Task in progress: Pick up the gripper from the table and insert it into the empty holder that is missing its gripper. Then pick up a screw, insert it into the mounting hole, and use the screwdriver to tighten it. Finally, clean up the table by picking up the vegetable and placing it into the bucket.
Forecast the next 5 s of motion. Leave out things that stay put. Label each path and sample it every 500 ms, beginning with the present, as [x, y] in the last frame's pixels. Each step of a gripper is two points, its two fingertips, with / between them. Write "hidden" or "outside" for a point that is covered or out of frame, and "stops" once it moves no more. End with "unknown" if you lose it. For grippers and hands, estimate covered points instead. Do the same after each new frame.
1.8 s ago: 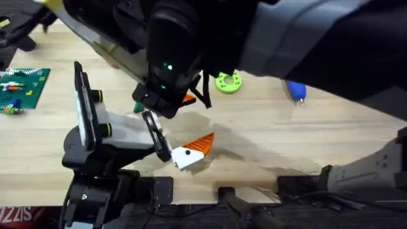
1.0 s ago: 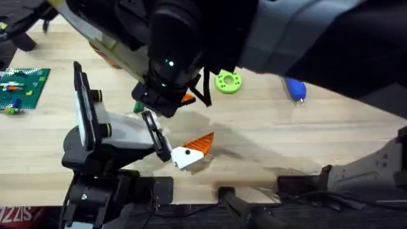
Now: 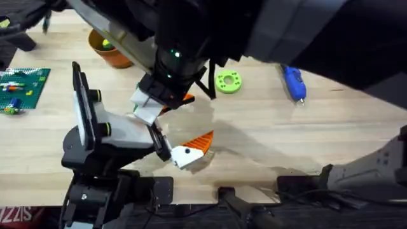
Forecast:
left gripper: [195, 98]/[213, 130] [195, 98]/[213, 131] [198, 104]/[209, 123] [203, 112]/[204, 113] stops
right gripper: [156, 110]/[161, 107] [157, 111]/[162, 107] [157, 107]/[163, 101] [165, 101]/[176, 95] [212, 89]/[235, 84] [259, 77]/[294, 72] [287, 65]/[328, 61] [283, 60]/[320, 54] [272, 74]/[302, 64] stops

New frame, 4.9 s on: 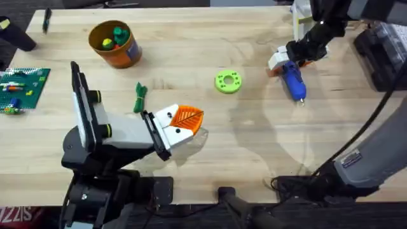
blue electric screwdriver: [291, 75] [298, 69] [305, 64] [320, 60] [326, 59] [295, 53] [236, 38] [185, 33] [147, 44] [138, 49] [136, 52]
right gripper: [270, 76]/[303, 66] [280, 65]/[302, 57] [289, 54]/[302, 49] [305, 40]/[313, 37] [312, 38]/[322, 31] [281, 48]/[294, 34] [223, 25]/[234, 10] [167, 24]/[178, 4] [128, 51]/[140, 20] [121, 62]/[132, 28] [121, 64]/[131, 31]

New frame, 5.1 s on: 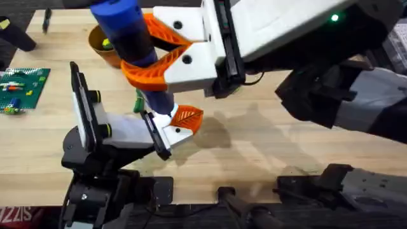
blue electric screwdriver: [135, 53] [136, 56] [136, 58] [136, 60] [136, 59] [136, 58] [138, 57] [141, 56] [143, 56] [148, 42] [196, 31]
right gripper: [121, 64]/[130, 31] [122, 67]/[130, 35] [123, 70]/[130, 39] [124, 72]/[130, 42] [123, 71]/[130, 42] [124, 69]/[131, 40] [125, 67]/[132, 39] [128, 65]/[135, 37] [130, 65]/[138, 37] [123, 29]/[132, 15] [173, 8]/[180, 1]

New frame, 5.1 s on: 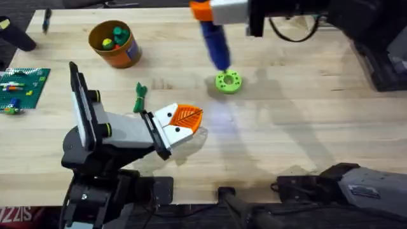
blue electric screwdriver: [211, 31] [243, 9] [270, 51] [264, 51] [261, 50] stops
small black screw: [169, 114] [169, 114] [169, 114] [167, 110] [158, 101] [126, 86] hidden hidden hidden hidden hidden
left gripper: [202, 109]/[203, 110] [201, 108]/[202, 109] [201, 107]/[202, 109] [199, 106]/[204, 113] [190, 97]/[205, 113] [162, 80]/[193, 98] [130, 74]/[172, 78] [127, 67]/[173, 69] [125, 81]/[165, 87] [119, 99]/[156, 100] [128, 99]/[147, 99]
right gripper: [191, 9]/[198, 2] [242, 25]/[245, 18] [265, 57]/[266, 47] [258, 68]/[268, 44] [261, 59]/[279, 32] [292, 31]/[306, 13] [323, 22]/[328, 8] [322, 25]/[328, 10] [320, 36]/[323, 22] [319, 39]/[322, 26] [319, 40]/[322, 27]

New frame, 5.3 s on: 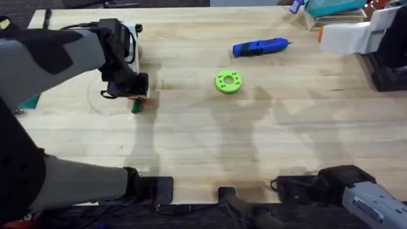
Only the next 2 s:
green toy vegetable bundle: [138, 98] [136, 57] [113, 26] [106, 30] [111, 38]
left gripper: [134, 99]/[142, 99] [132, 57]/[141, 57] [108, 23]/[118, 22] [100, 28]/[111, 27] [91, 35]/[120, 33]

